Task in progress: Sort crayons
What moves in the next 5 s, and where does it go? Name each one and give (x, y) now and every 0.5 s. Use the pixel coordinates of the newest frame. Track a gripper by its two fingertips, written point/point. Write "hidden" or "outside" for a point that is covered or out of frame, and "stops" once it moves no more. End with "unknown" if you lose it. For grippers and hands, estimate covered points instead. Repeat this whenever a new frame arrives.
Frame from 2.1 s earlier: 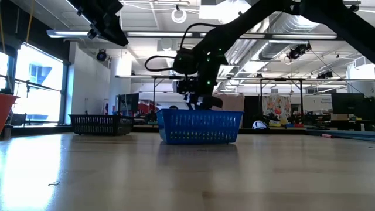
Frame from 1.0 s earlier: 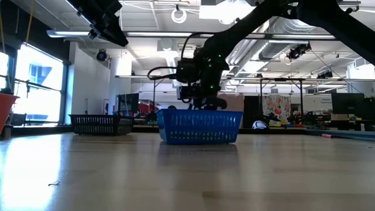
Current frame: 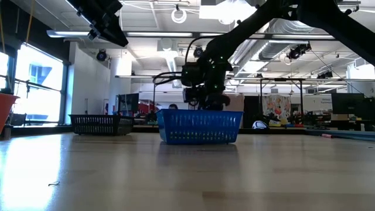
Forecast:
tan crayon: hidden hidden (201, 92) (207, 94) (203, 98) (205, 118) (208, 139) (210, 151) stops
robot's left gripper: (125, 46)/(127, 44) (125, 46)/(128, 44) (125, 45)/(128, 43) (125, 46)/(128, 43) (125, 46)/(128, 43) (124, 46)/(128, 44) (123, 48)/(127, 45) (124, 42)/(127, 41) (120, 41)/(123, 41) (117, 39)/(121, 39) (120, 32)/(123, 31)
robot's right gripper: (208, 136)/(207, 137) (206, 113)/(206, 113) (204, 94)/(203, 94) (207, 93)/(207, 93) (209, 93)/(205, 95) (242, 90)/(239, 93) (273, 101)/(276, 103) (327, 121)/(335, 121) (327, 122)/(334, 122) (328, 134)/(336, 134) (333, 142)/(340, 142)

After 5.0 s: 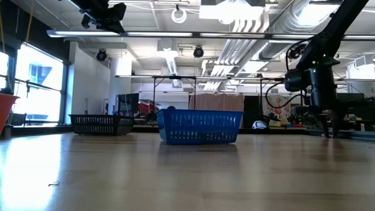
pink crayon: (328, 136) (326, 136) (294, 130) (241, 91) (193, 71) (152, 70) (118, 80) hidden hidden hidden hidden
robot's left gripper: (120, 32)/(123, 31) (120, 32)/(123, 32) (117, 40)/(120, 40) (117, 42)/(121, 41) (128, 35)/(131, 32) (139, 19)/(141, 15) (140, 8)/(142, 4) (140, 8)/(142, 4) (140, 10)/(142, 6) (140, 10)/(142, 6) (140, 15)/(143, 11)
robot's right gripper: (333, 142)/(340, 142) (331, 140)/(331, 140) (297, 131)/(297, 131) (243, 107)/(243, 107) (197, 67)/(197, 67) (147, 71)/(147, 71) (117, 83)/(117, 83) (110, 91)/(113, 93) (159, 90)/(163, 93) (188, 107)/(186, 108) (180, 117)/(176, 117)

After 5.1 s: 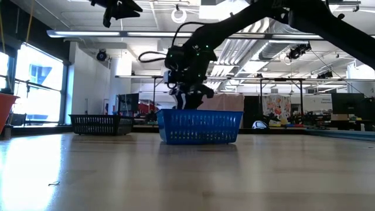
robot's left gripper: (141, 15)/(143, 11) (141, 14)/(143, 11) (141, 14)/(143, 10) (141, 14)/(143, 11) (141, 14)/(143, 11) (141, 13)/(143, 10) (141, 15)/(143, 12) (140, 19)/(142, 15) (135, 32)/(138, 30) (145, 64)/(148, 62) (153, 93)/(155, 93)
robot's right gripper: (181, 121)/(177, 120) (185, 126)/(181, 126) (196, 128)/(192, 127) (202, 133)/(197, 132) (200, 133)/(194, 132) (197, 133)/(190, 131) (195, 133)/(191, 132) (195, 133)/(192, 132) (189, 129)/(188, 129) (212, 93)/(211, 93) (239, 56)/(239, 56)

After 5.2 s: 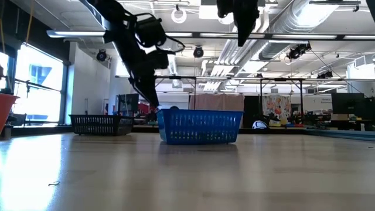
robot's left gripper: (157, 107)/(158, 106) (171, 119)/(172, 120) (173, 125)/(174, 126) (174, 130)/(175, 131) (175, 130)/(176, 132) (174, 136)/(176, 137) (174, 143)/(177, 144) (177, 141)/(179, 142) (176, 144)/(177, 145) (183, 120)/(183, 120) (131, 88)/(131, 88)
robot's right gripper: (241, 47)/(241, 47) (267, 72)/(266, 72) (284, 96)/(284, 96) (271, 98)/(271, 98) (264, 97)/(264, 97) (262, 97)/(262, 97) (262, 97)/(262, 97) (262, 97)/(262, 97) (261, 97)/(261, 97) (261, 97)/(261, 97) (257, 96)/(257, 96)

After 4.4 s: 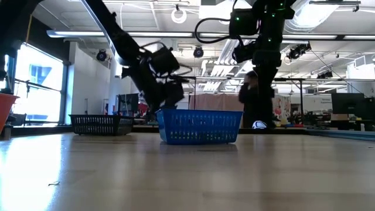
robot's left gripper: (179, 133)/(179, 133) (149, 90)/(149, 90) (38, 58)/(38, 58) outside outside outside (134, 93)/(136, 91) (179, 112)/(182, 110) (181, 125)/(183, 126) (180, 126)/(183, 127) (173, 129)/(176, 130)
robot's right gripper: (261, 97)/(261, 97) (258, 96)/(258, 97) (255, 96)/(255, 96) (251, 95)/(251, 95) (248, 94)/(248, 94) (249, 94)/(249, 94) (249, 94)/(248, 94) (255, 97)/(255, 97) (259, 99)/(259, 99) (268, 100)/(268, 100) (270, 99)/(271, 98)

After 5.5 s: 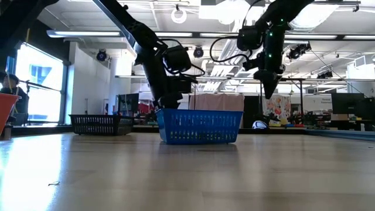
robot's left gripper: (174, 129)/(176, 130) (185, 121)/(187, 121) (179, 131)/(181, 132) (177, 134)/(180, 135) (180, 131)/(182, 131) (178, 133)/(180, 133) (178, 133)/(179, 134) (177, 131)/(177, 133) (176, 134)/(175, 135) (176, 133)/(176, 135) (177, 133)/(178, 134)

